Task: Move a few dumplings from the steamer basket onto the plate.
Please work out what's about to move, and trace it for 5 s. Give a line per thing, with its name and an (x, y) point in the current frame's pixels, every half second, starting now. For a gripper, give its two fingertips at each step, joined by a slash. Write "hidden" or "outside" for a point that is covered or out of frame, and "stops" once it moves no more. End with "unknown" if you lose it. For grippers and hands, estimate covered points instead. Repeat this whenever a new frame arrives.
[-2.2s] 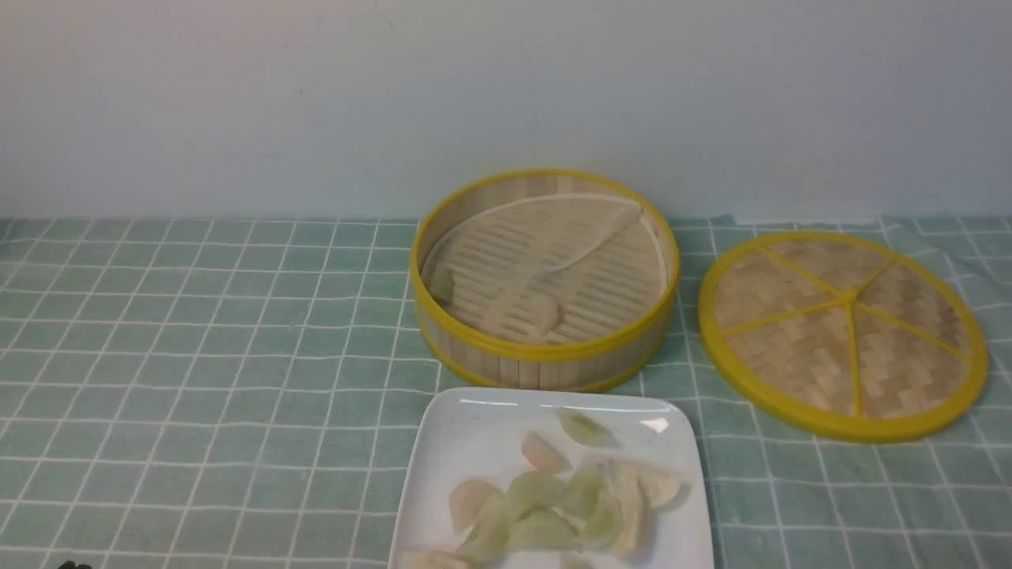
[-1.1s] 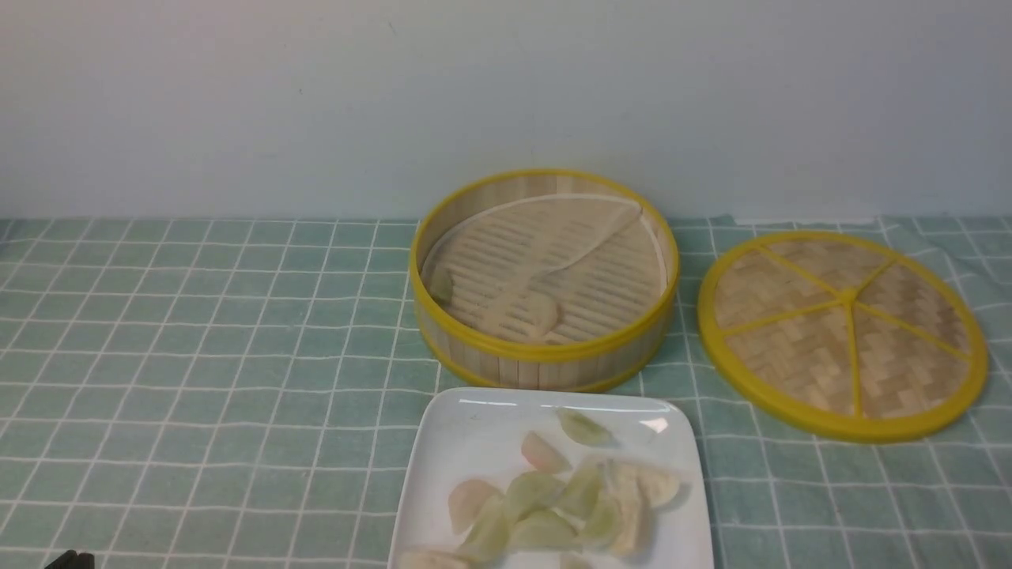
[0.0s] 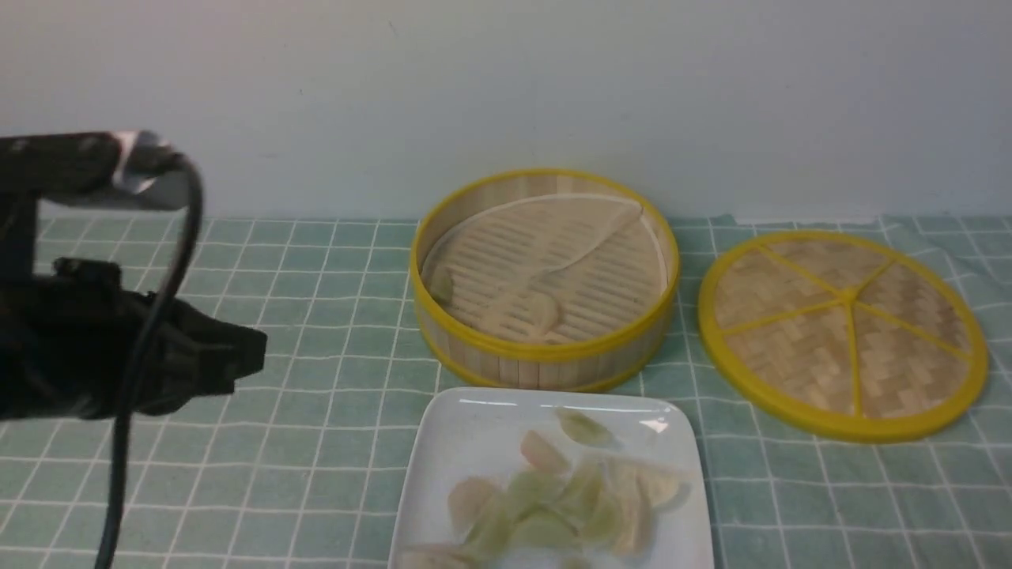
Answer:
green dumpling: (443, 288) (443, 288) (443, 288) (443, 293) (444, 299) (448, 300) (446, 299) (448, 299) (449, 305) (460, 335) (471, 417)
robot's left gripper: (257, 332)/(257, 332) (391, 243)/(391, 243) (455, 217)/(466, 223) (449, 251)/(484, 271) (450, 264)/(476, 279) (494, 258)/(494, 258) (450, 266)/(451, 266) (444, 278)/(482, 290) (458, 286)/(472, 291) (475, 206)/(490, 211) (484, 384)/(499, 389)

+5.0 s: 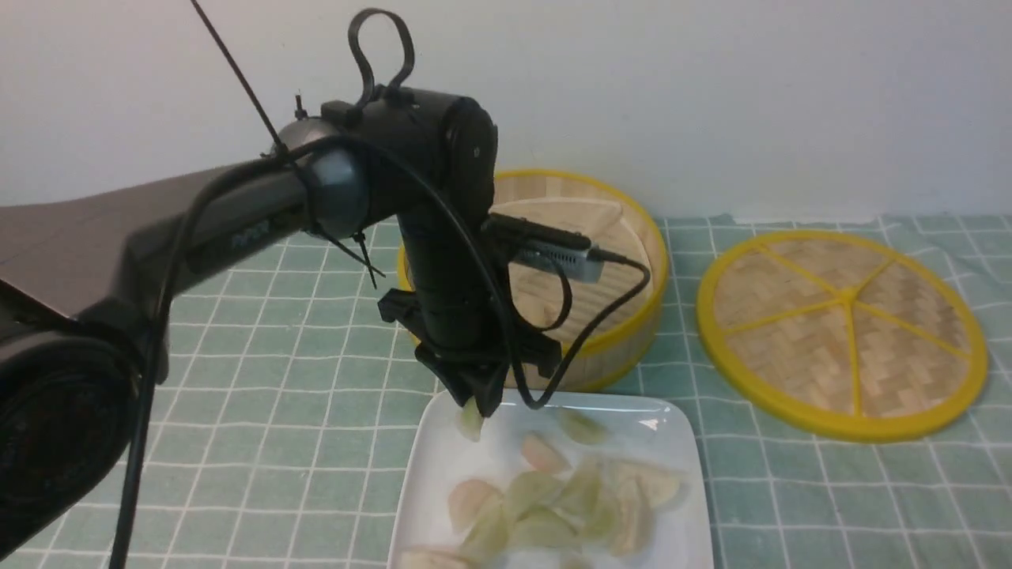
green dumpling: (471, 417) (476, 455) stops
pale pink dumpling: hidden (530, 316) (530, 316) (529, 317) (517, 341) (489, 400) (493, 454) (501, 468) stops
robot's left gripper: (484, 384)/(499, 389) (482, 398)/(519, 412) (525, 234)/(557, 241) (526, 293)/(573, 304) (534, 238)/(550, 242) (481, 333)/(498, 338) (510, 430)/(529, 437) (523, 339)/(541, 347) (350, 76)/(350, 76) outside (55, 408)/(55, 408)

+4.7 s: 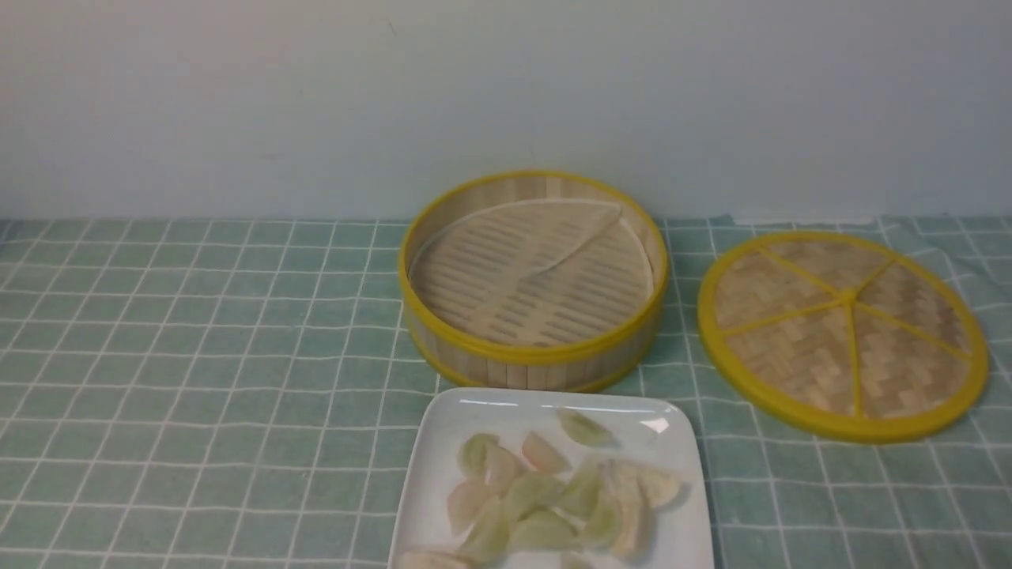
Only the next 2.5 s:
robot's left gripper: outside (82, 448)/(82, 448) (89, 565)/(89, 565) stops

